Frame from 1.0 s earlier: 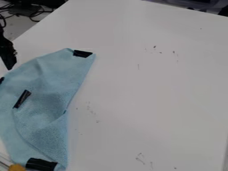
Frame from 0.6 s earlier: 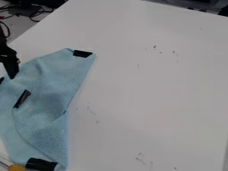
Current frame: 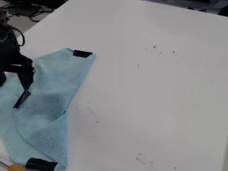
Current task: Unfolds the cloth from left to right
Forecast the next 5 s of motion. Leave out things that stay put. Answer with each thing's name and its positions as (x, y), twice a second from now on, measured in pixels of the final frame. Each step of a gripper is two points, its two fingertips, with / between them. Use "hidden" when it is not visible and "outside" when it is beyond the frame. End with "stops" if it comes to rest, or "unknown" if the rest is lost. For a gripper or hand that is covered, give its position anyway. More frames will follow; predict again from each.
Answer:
light blue cloth: (41, 104) (41, 104) (41, 104) (41, 103) (42, 103) (43, 103) (47, 105) (52, 105) (58, 106) (65, 108) (69, 108)
black robot gripper: (26, 90)/(1, 86) (27, 105)/(1, 103) (26, 109)/(6, 107) (22, 108)/(15, 107) (24, 102)/(20, 101) (49, 96)/(44, 94) (84, 104)/(79, 102) (101, 108)/(96, 106) (117, 109)/(111, 107) (130, 111)/(122, 108) (149, 119)/(125, 110)

